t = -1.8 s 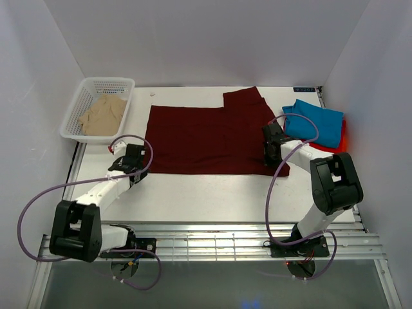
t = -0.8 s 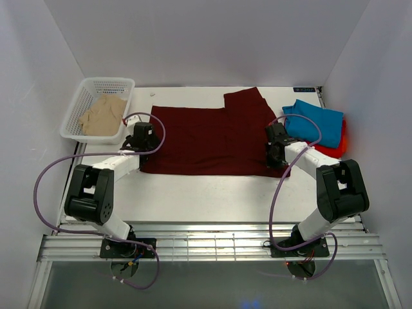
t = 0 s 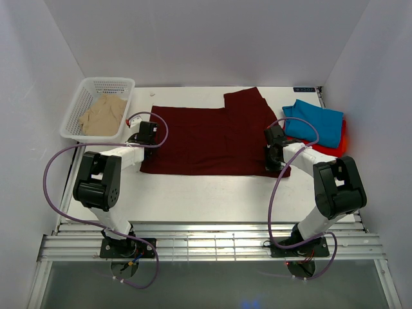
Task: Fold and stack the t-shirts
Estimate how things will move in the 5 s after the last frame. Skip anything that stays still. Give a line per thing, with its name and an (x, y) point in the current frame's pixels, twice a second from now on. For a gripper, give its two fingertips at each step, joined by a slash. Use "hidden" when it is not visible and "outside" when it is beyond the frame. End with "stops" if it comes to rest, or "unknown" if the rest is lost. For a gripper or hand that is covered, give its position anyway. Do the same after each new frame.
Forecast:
left gripper: (151, 147)/(155, 147) (148, 146)/(152, 146) (146, 145)/(150, 145) (147, 145)/(150, 146) (147, 146)/(151, 147) (147, 146)/(151, 146) (147, 145)/(150, 146) (146, 145)/(150, 146) (147, 147)/(151, 148) (153, 157)/(157, 158) (154, 166)/(158, 167)

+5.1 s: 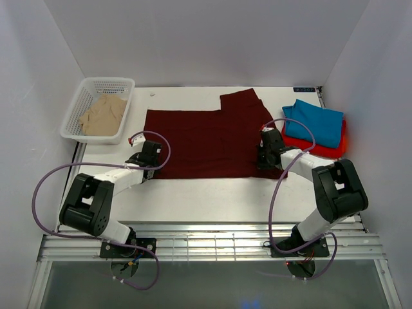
dark red t-shirt: (212, 141) (210, 150) stops
left gripper: (153, 168)/(157, 169) (148, 167)/(153, 167) (144, 124)/(159, 120) (144, 116)/(159, 113) (145, 116)/(161, 113) (144, 116)/(159, 113) (144, 117)/(157, 113) (144, 117)/(153, 115) (146, 117)/(151, 116) (147, 117)/(150, 117) (145, 120)/(148, 119)
right gripper: (259, 167)/(263, 168) (254, 172)/(259, 172) (241, 116)/(252, 116) (255, 103)/(265, 103) (257, 104)/(267, 105) (257, 104)/(266, 105) (254, 106)/(262, 106) (253, 106)/(260, 106) (255, 106)/(259, 107) (256, 108)/(259, 109) (259, 111)/(262, 112)

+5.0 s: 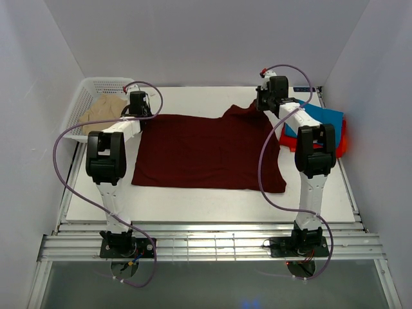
dark red t-shirt: (210, 151) (209, 159) (209, 161) stops
left gripper: (145, 118)/(148, 118) (143, 136)/(146, 135) (141, 142)/(145, 141) (140, 148)/(143, 147) (139, 148)/(142, 148) (140, 145)/(143, 144) (141, 144)/(144, 143) (142, 143)/(145, 143) (140, 140)/(147, 137) stops
right gripper: (259, 109)/(262, 110) (261, 136)/(264, 136) (262, 143)/(266, 144) (263, 151)/(268, 152) (256, 147)/(263, 148) (242, 138)/(252, 137) (234, 135)/(243, 134) (236, 140)/(240, 139) (237, 152)/(241, 152) (231, 173)/(236, 172) (238, 164)/(242, 164)

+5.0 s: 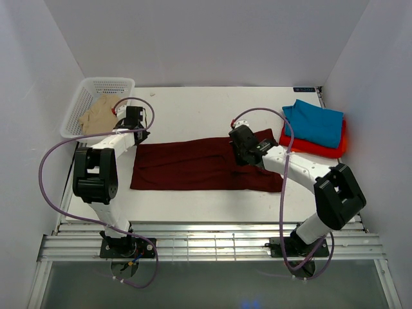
dark red t-shirt: (210, 164) (210, 164) (210, 161) (211, 155) (218, 154) (220, 154) (220, 154) (220, 154) (223, 148) stops
left gripper: (140, 137)/(149, 134) (154, 152)/(158, 151) (161, 157)/(165, 157) (167, 174)/(171, 174) (189, 191)/(193, 190) (203, 178)/(212, 174) (203, 184)/(207, 182) (202, 188)/(206, 187) (214, 189)/(218, 188) (220, 177)/(227, 173) (207, 180)/(215, 175)
right gripper: (238, 164)/(242, 164) (243, 164)/(247, 164) (245, 161)/(248, 161) (244, 140)/(248, 140) (240, 121)/(244, 121) (247, 104)/(253, 106) (245, 132)/(249, 133) (240, 140)/(244, 141) (231, 126)/(235, 127) (237, 126)/(240, 127) (235, 112)/(242, 113)

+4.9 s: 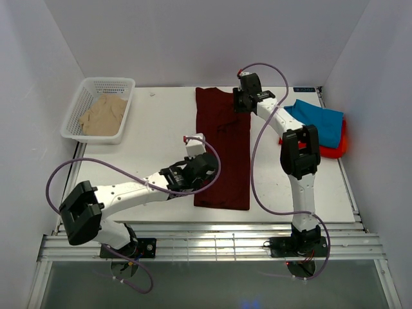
left gripper: (207, 178)/(215, 173) (207, 185)/(213, 181) (207, 191)/(212, 188) (203, 193)/(208, 190) (199, 196)/(203, 192) stops
right gripper: (235, 111)/(242, 112) (236, 115)/(241, 116) (237, 119)/(241, 120) (239, 120)/(243, 120) (242, 118)/(246, 118) (245, 117)/(248, 118) (244, 118)/(248, 119) stops

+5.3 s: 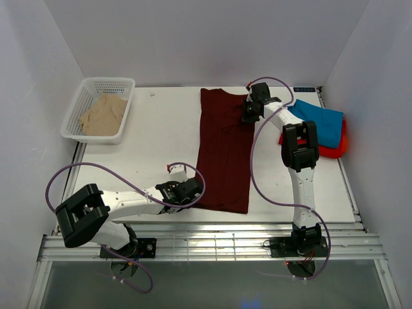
dark red t-shirt: (225, 151) (225, 151) (227, 154) (230, 156) (232, 158) (233, 160) (234, 160) (234, 160) (234, 161) (234, 164) (234, 164)
left gripper: (196, 197)/(200, 193) (196, 197)/(200, 193) (194, 198)/(199, 194) (193, 198)/(197, 195) (192, 199)/(196, 195) (193, 197)/(198, 193) (218, 178)/(223, 174) (227, 172)/(231, 168) (223, 171)/(228, 167) (206, 170)/(210, 167) (198, 168)/(202, 165)
right gripper: (244, 121)/(248, 122) (247, 117)/(250, 117) (249, 117)/(253, 118) (253, 116)/(257, 117) (257, 122)/(261, 123) (259, 125)/(263, 126) (257, 125)/(263, 126) (253, 112)/(261, 113) (255, 118)/(262, 119) (243, 147)/(251, 147) (223, 184)/(229, 184)

